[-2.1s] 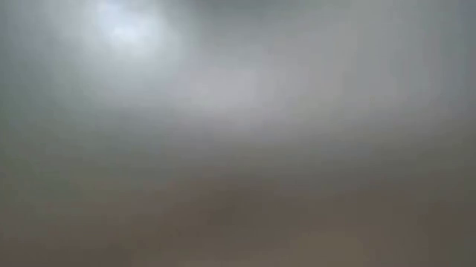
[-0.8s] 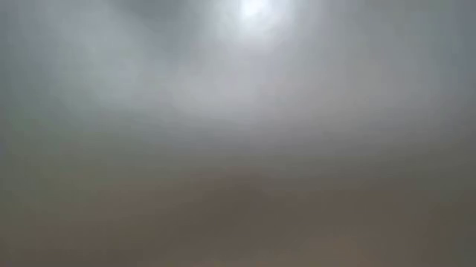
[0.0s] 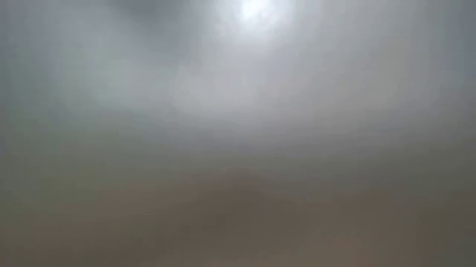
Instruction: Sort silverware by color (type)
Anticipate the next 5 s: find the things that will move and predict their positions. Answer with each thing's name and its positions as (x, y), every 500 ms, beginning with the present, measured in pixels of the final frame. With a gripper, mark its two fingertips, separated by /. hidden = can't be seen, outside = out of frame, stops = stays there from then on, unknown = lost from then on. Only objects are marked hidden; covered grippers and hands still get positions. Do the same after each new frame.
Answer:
robot's left gripper: (179, 54)/(183, 55) (162, 71)/(165, 72) (95, 101)/(93, 102) (13, 140)/(5, 140) (5, 160)/outside outside (50, 172)/(43, 173) (96, 172)/(93, 173) (101, 169)/(101, 169) (160, 118)/(160, 118) (208, 62)/(208, 62)
robot's right gripper: outside outside (448, 39)/(432, 48) (335, 70)/(333, 70) (316, 83)/(317, 82) (316, 83)/(317, 82) (316, 83)/(317, 82) (316, 83)/(317, 82) (316, 83)/(317, 82) (304, 72)/(307, 72) (251, 37)/(256, 39)

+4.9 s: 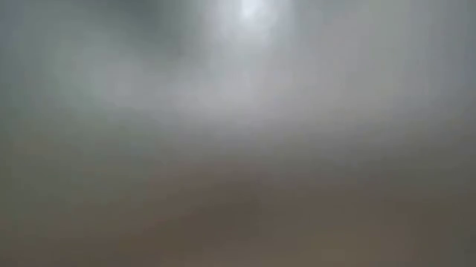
robot's left gripper: (206, 65)/(206, 65) (217, 43)/(217, 43) (219, 38)/(219, 38) (228, 30)/(228, 30) (229, 29)/(229, 29) (227, 30)/(231, 26) (222, 38)/(231, 32) (206, 36)/(216, 33) (203, 29)/(213, 25) (202, 24)/(211, 20) (201, 26)/(210, 22)
robot's right gripper: (258, 43)/(263, 44) (227, 5)/(236, 13) (223, 7)/(233, 17) (221, 15)/(230, 24) (221, 16)/(221, 16) (229, 11)/(229, 11) (272, 18)/(272, 18) outside outside outside outside

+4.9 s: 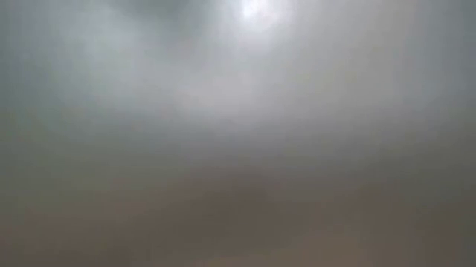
robot's left gripper: (201, 25)/(211, 20) (195, 26)/(205, 22) (174, 10)/(183, 8) (134, 22)/(136, 15) (113, 57)/(109, 53) (116, 45)/(110, 36) (127, 44)/(121, 35) (144, 58)/(141, 52) (144, 59)/(141, 53) (145, 67)/(142, 61) (147, 78)/(147, 73)
robot's right gripper: outside outside outside outside/(378, 2) (377, 30)/(378, 37) (379, 44)/(377, 52) (378, 47)/(376, 55) (379, 42)/(377, 49) (369, 58)/(369, 65) (367, 70)/(365, 78) (366, 73)/(366, 80)

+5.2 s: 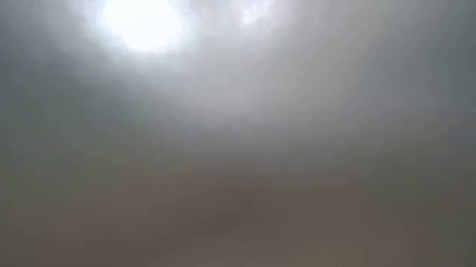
robot's left gripper: (146, 87)/(148, 84) (145, 89)/(147, 86) (128, 47)/(128, 39) (124, 42)/(125, 34) stops

